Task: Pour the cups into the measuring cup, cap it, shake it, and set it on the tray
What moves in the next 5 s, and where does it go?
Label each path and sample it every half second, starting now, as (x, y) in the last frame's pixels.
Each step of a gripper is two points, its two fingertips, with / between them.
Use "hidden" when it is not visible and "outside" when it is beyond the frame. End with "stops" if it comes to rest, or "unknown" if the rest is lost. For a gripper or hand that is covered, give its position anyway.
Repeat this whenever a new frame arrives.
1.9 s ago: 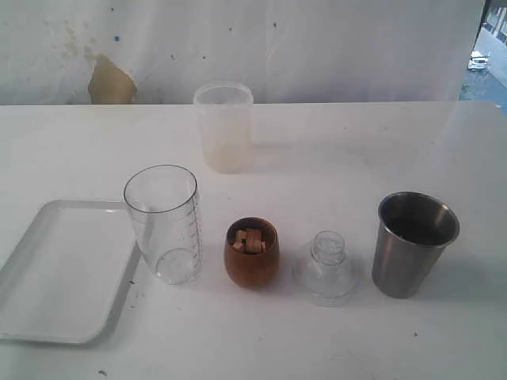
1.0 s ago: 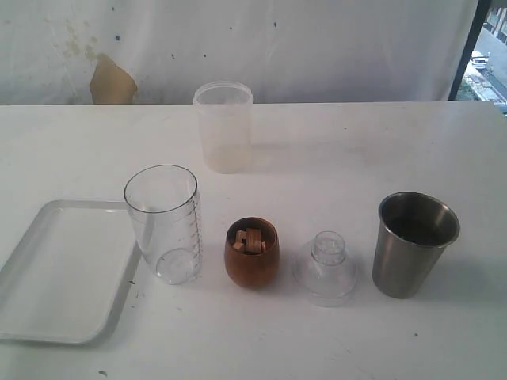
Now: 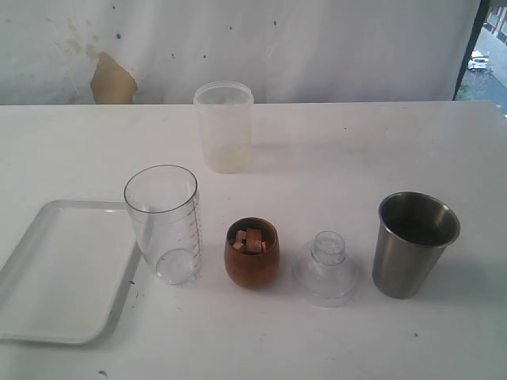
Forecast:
clear dome shaker lid: (326, 270) (326, 270) (326, 270) (326, 270) (326, 270) (326, 270) (326, 270) (326, 270) (326, 270) (326, 270) (326, 236)
robot's right gripper: outside (378, 145)/(441, 107) (287, 191)/(336, 142) (243, 259)/(286, 209) (254, 237)/(294, 195) (404, 170)/(461, 170) (308, 289)/(348, 272) (316, 257)/(354, 243) (306, 252)/(342, 238) (306, 258)/(341, 244) (318, 245)/(348, 231)

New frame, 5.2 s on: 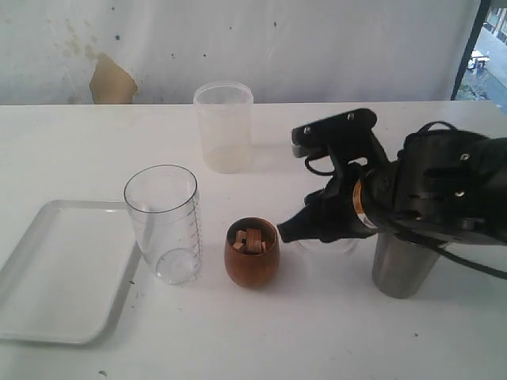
clear dome shaker lid: (326, 222) (240, 140) (101, 190) (46, 236) (41, 267) hidden (36, 283) stops
robot's right gripper: (311, 214)/(342, 201) (234, 127)/(269, 115) (78, 178)/(121, 152) (37, 237)/(75, 210) (34, 264)/(67, 234) (33, 264)/(82, 217) (65, 198)/(123, 152) (239, 283)/(288, 234) (267, 281)/(312, 240) (279, 277)/(319, 250) (242, 304)/(308, 251)

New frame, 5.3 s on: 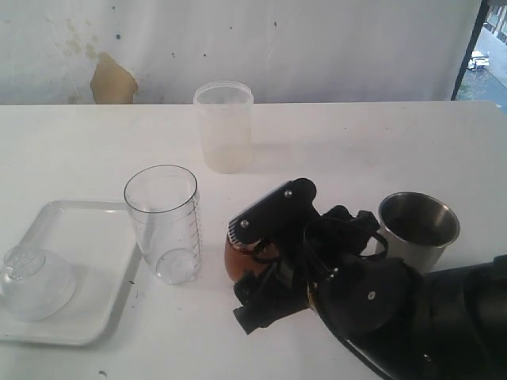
robot's right gripper: (248, 279)/(307, 230) (191, 204)/(248, 137) (235, 158)/(286, 124) (243, 197)/(293, 165) (233, 197)/(278, 149) (221, 203)/(263, 152) (228, 213)/(279, 162) (241, 257)/(291, 211) (241, 280)/(289, 234) (246, 280)/(294, 238) (240, 277)/(288, 239)

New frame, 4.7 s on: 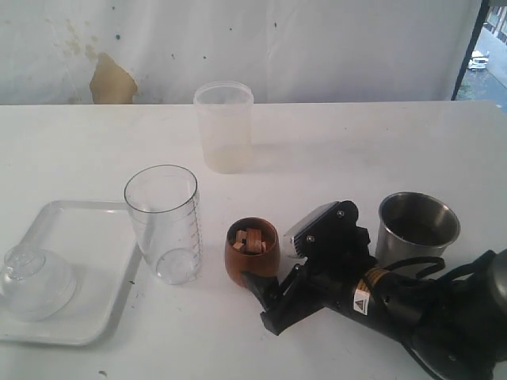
brown wooden cup: (252, 253) (253, 250) (253, 248) (256, 242) (259, 241) (258, 230) (273, 187) (361, 114) (459, 122) (477, 148) (464, 170)
robot's right gripper: (246, 277)/(294, 235) (242, 277)/(289, 239) (239, 270)/(284, 230) (236, 260)/(281, 221) (241, 263)/(277, 230) (237, 252)/(275, 219) (246, 211)/(287, 180) (341, 134)/(392, 114) (458, 125)/outside (443, 181)/(491, 179) (438, 181)/(485, 178)

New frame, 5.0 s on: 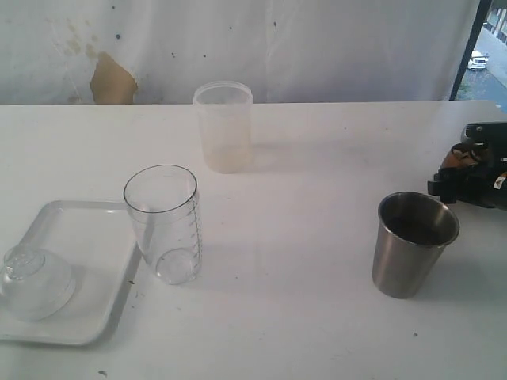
brown wooden cup: (464, 170) (463, 170) (463, 170) (465, 170) (466, 170) (466, 170) (468, 169) (463, 168) (456, 166) (448, 78) (304, 33)
robot's right gripper: (438, 181)/(485, 178) (434, 190)/(486, 186) (439, 178)/(494, 177) (436, 186)/(489, 186) (437, 176)/(491, 176) (439, 162)/(492, 164) (441, 152)/(490, 155) (438, 163)/(485, 165) (426, 162)/(469, 159) (406, 78)/(450, 68) (263, 52)/(304, 23)

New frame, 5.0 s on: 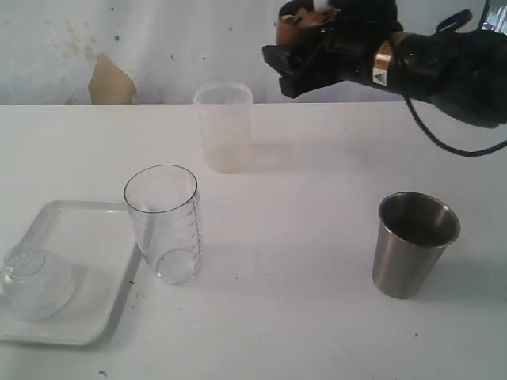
brown wooden cup: (304, 33) (230, 78) (203, 82) (189, 103) (185, 101) (181, 103) (174, 114) (172, 116) (173, 121) (173, 127) (173, 131)
robot's right gripper: (263, 52)/(304, 23) (204, 104)/(235, 61) (180, 113)/(204, 61) (174, 136)/(190, 83) (180, 147)/(187, 93) (164, 134)/(169, 77) (172, 148)/(166, 92) (174, 145)/(156, 89) (173, 148)/(147, 96) (182, 148)/(149, 102) (188, 148)/(150, 107)

